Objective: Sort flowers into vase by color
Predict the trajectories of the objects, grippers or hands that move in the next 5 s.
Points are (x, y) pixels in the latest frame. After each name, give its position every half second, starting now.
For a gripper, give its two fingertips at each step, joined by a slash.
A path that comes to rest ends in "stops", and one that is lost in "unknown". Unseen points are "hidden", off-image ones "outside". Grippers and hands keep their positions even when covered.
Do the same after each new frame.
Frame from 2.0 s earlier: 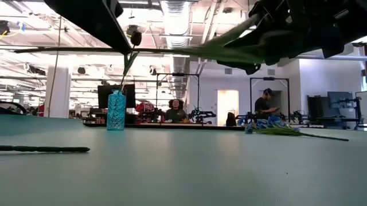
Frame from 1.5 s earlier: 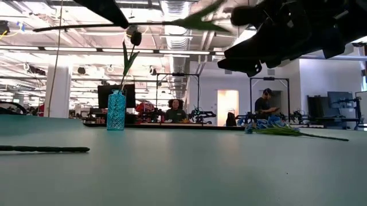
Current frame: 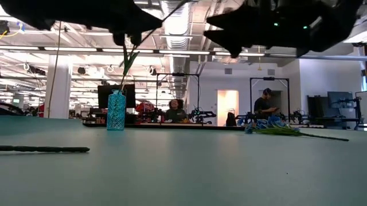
dark tulip with green leaves: (180, 6) (180, 6) (181, 6) (174, 5) (178, 5) (173, 13) (169, 22) (166, 29) stops
robot's left gripper: (162, 24)/(162, 24) (174, 23)/(174, 23) (172, 22)/(172, 22) (172, 13)/(172, 13) (172, 18)/(172, 18) (171, 17)/(171, 17) (172, 29)/(173, 28) (164, 44)/(166, 37) (167, 41)/(168, 33) (169, 40)/(170, 36) (169, 37)/(169, 37)
robot's right gripper: (205, 22)/(202, 36) (178, 17)/(176, 30) (177, 21)/(176, 33) (158, 33)/(159, 44) (156, 22)/(156, 34) (154, 36)/(155, 40) (154, 53)/(154, 53) (156, 77)/(156, 77) (157, 79)/(157, 79) (157, 79)/(157, 79) (155, 73)/(157, 77)

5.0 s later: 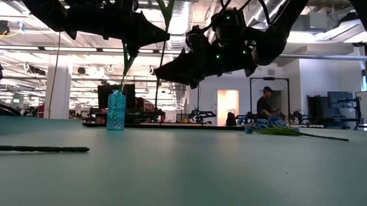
dark tulip with green leaves: (166, 30) (142, 24) (111, 27) (115, 36) (118, 45) (121, 48) (121, 55) (123, 55) (123, 57) (121, 60) (117, 67)
dark tulip with green leaves: (125, 73) (125, 73) (125, 73) (125, 73) (125, 73) (125, 73) (122, 72) (123, 70) (122, 69) (120, 69) (117, 70)
robot's left gripper: (169, 37)/(169, 37) (147, 24)/(147, 24) (115, 25)/(115, 25) (116, 38)/(116, 38) (121, 48)/(121, 48) (123, 52)/(123, 52) (123, 57)/(123, 57) (127, 57)/(127, 57) (127, 61)/(127, 61) (127, 61)/(127, 61) (121, 68)/(121, 68)
robot's right gripper: (155, 73)/(157, 77) (163, 67)/(167, 76) (164, 68)/(168, 77) (164, 71)/(168, 80) stops

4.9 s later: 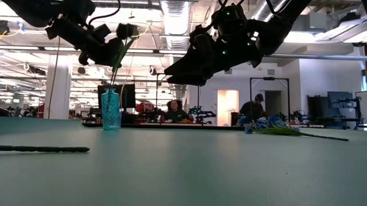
dark tulip with green leaves: (116, 65) (119, 76) (119, 78) (119, 78) (113, 76) stops
dark tulip with green leaves: (117, 69) (119, 76) (119, 78) (119, 77) (112, 76) stops
blue glass vase: (111, 110) (108, 110) (108, 110) (107, 110) (101, 109) stops
robot's left gripper: (121, 66)/(121, 66) (123, 77)/(123, 77) (120, 82)/(120, 82) (121, 82)/(121, 82) (115, 76)/(115, 76) (115, 80)/(115, 80) (104, 79)/(107, 78) (89, 78)/(92, 77) (90, 71)/(91, 67) (91, 72)/(89, 67) (111, 59)/(109, 56)
robot's right gripper: (165, 73)/(168, 82) (164, 72)/(167, 82) (165, 75)/(168, 84) (165, 75)/(168, 84) (166, 76)/(169, 85) (166, 77)/(169, 86) (166, 77)/(169, 86) (165, 75)/(168, 85) (173, 90)/(174, 97) (242, 123)/(249, 119) (276, 123)/(289, 120)

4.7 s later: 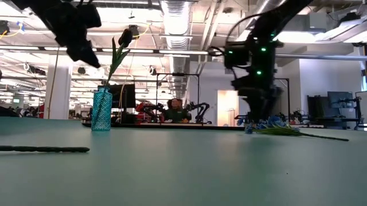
sprig of blue flowers: (287, 129) (285, 129) (284, 129) (257, 110) (203, 64) (192, 25) (192, 8) (184, 9) (175, 10) (169, 8) (156, 6)
robot's left gripper: (98, 67)/(96, 63) (113, 63)/(111, 60) (115, 68)/(113, 65) (118, 64)/(116, 60) (122, 56)/(120, 50) (150, 36)/(147, 30) (183, 24)/(183, 17) (185, 14)/(185, 6) (184, 16)/(184, 13) (184, 17)/(184, 17) (164, 4)/(164, 4)
robot's right gripper: (258, 122)/(267, 119) (280, 129)/(294, 126) (282, 136)/(295, 135) (254, 124)/(255, 124) (199, 64)/(200, 65) (189, 23)/(189, 25) outside outside outside/(174, 2) outside/(172, 3) (187, 13)/(183, 27)

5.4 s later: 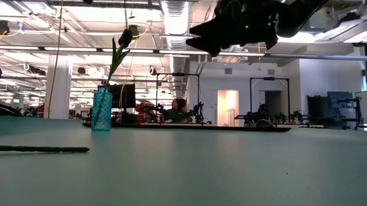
sprig of blue flowers: (125, 2) (111, 7) (110, 22) (109, 36) (109, 48) (109, 59) (110, 65) (109, 70) (105, 73) (103, 74) (101, 74)
robot's left gripper: outside (115, 15)/(116, 15) (113, 39)/(113, 39) (110, 50)/(110, 50) (110, 61)/(110, 61) (109, 71)/(109, 71) (107, 78)/(108, 78) (106, 79)/(111, 78) (100, 77)/(104, 77) (96, 67)/(99, 66) (75, 70)/(77, 69)
robot's right gripper: (189, 31)/(186, 44) (190, 38)/(187, 49) (191, 40)/(187, 51) (192, 45)/(188, 55) (192, 45)/(189, 56) (192, 45)/(189, 57) (192, 44)/(189, 56) (192, 44)/(189, 56) (192, 44)/(189, 56) (192, 39)/(188, 54) (190, 27)/(184, 44)

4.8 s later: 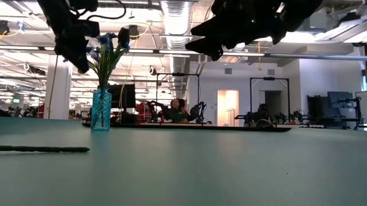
flower with thick green stem: (34, 149) (34, 149) (34, 149) (34, 149) (34, 149) (42, 148) (57, 146) (60, 145) (60, 145) (59, 140) (55, 113)
robot's left gripper: (86, 71)/(88, 70) (58, 57)/(60, 55) (66, 33)/(64, 25) (73, 35)/(69, 28) (74, 35)/(68, 29) (74, 35)/(68, 29) (73, 36)/(67, 29) (67, 43)/(61, 37) (66, 55)/(60, 50) stops
robot's right gripper: (191, 32)/(186, 48) (185, 11)/(180, 30) (124, 49)/(127, 66) (36, 96)/(54, 108) (26, 177)/(50, 164) (55, 165)/(55, 165) (104, 102)/(104, 102) (142, 34)/(142, 34) (73, 55)/(78, 67) (35, 146)/(51, 145) (52, 167)/(54, 166)

